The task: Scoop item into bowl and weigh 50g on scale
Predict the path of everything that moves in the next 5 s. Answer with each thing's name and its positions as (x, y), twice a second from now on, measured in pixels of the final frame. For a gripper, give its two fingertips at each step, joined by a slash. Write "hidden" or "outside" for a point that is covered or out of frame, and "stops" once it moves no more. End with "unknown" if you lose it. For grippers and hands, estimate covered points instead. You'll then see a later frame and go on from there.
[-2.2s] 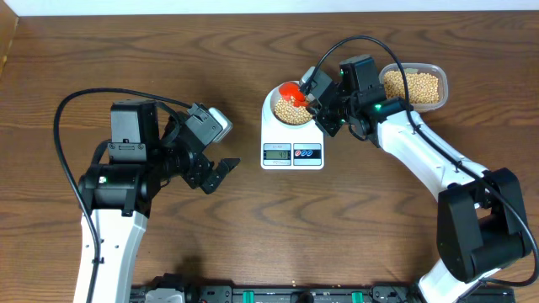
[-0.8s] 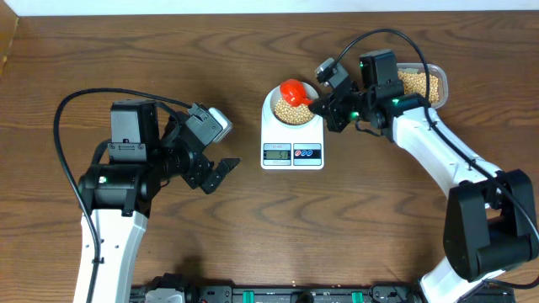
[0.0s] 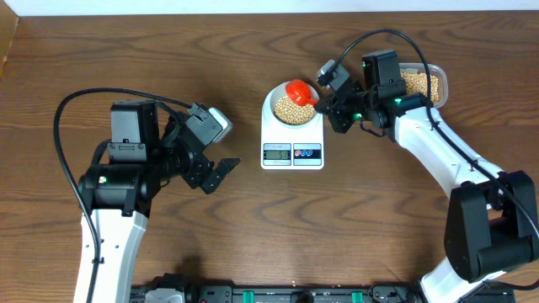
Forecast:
red measuring scoop: (313, 100) (311, 104) (306, 109) (302, 115) (304, 112) (311, 108) (307, 109) (302, 115) (303, 113) (305, 108) (308, 103)
robot's right gripper: (317, 106)/(317, 106) (311, 110)/(311, 110) (312, 114)/(312, 114) (305, 119)/(305, 119) (307, 117)/(307, 117) (315, 112)/(315, 112) (310, 115)/(310, 115) (306, 121)/(306, 121) (304, 119)/(304, 119) (314, 110)/(314, 110) (313, 107)/(313, 107)

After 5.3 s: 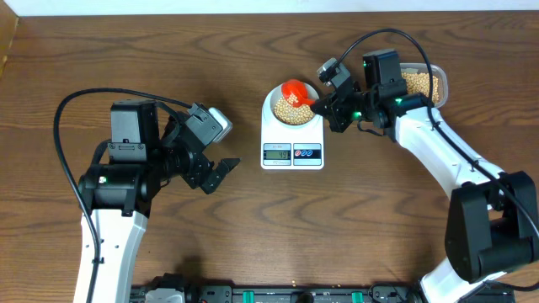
red measuring scoop: (309, 100) (312, 96) (315, 92) (316, 92) (317, 93) (316, 92) (315, 92) (314, 92) (314, 92) stops
robot's right gripper: (313, 106)/(313, 106) (319, 98)/(319, 98) (319, 99)/(319, 99) (321, 99)/(321, 99) (322, 99)/(322, 99) (320, 99)/(320, 99) (320, 99)/(320, 99) (320, 99)/(320, 99) (320, 99)/(320, 99) (317, 100)/(317, 100) (314, 102)/(314, 102)

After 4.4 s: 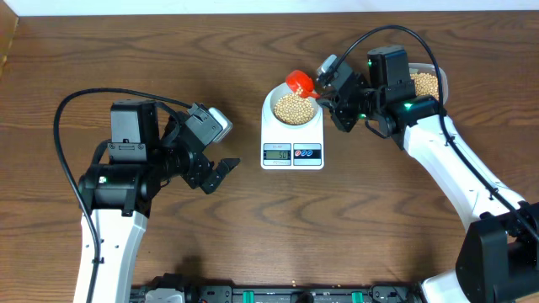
red measuring scoop: (314, 92) (310, 94) (310, 91) (348, 73) (408, 73) (430, 80) hidden (481, 48) (482, 73) (436, 120) (406, 146)
robot's right gripper: (318, 100)/(318, 100) (314, 102)/(314, 102) (316, 97)/(316, 97) (352, 82)/(352, 82) (409, 83)/(409, 83) (432, 91)/(432, 91) (432, 81)/(432, 81) (451, 52)/(451, 52) (498, 92)/(498, 92) (429, 132)/(429, 132) (402, 160)/(402, 160)

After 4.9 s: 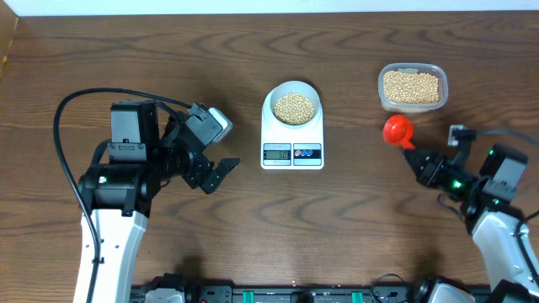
red measuring scoop: (407, 144) (403, 154) (401, 162) (404, 162) (404, 162) (407, 168) stops
robot's right gripper: (405, 152)/(405, 152) (398, 168)/(398, 168) (394, 167)/(398, 173) (390, 160)/(401, 176) (391, 157)/(405, 175) (395, 162)/(412, 187) (401, 174)/(426, 200) (402, 173)/(441, 188) (390, 149)/(428, 159) (379, 134)/(400, 129) (380, 129)/(393, 119)

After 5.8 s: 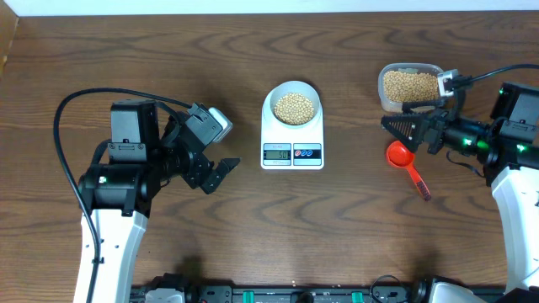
robot's right gripper: (383, 119)/(403, 107) (394, 112)/(425, 105) (401, 106)/(437, 100) (396, 108)/(431, 104) (389, 111)/(427, 103) (389, 138)/(436, 124) (397, 164)/(446, 154) (408, 165)/(459, 160) (403, 170)/(450, 166) (406, 169)/(454, 166) (409, 168)/(458, 167)

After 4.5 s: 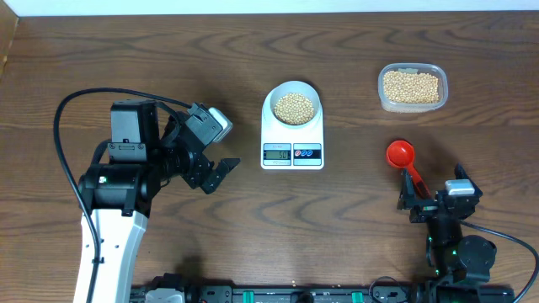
robot's left gripper: (208, 125)/(237, 160) (208, 125)/(237, 160) (208, 125)/(237, 160) (208, 127)/(237, 162) (201, 134)/(235, 170) (194, 152)/(235, 177) (183, 164)/(224, 178) (172, 170)/(213, 175) (165, 169)/(206, 172) stops

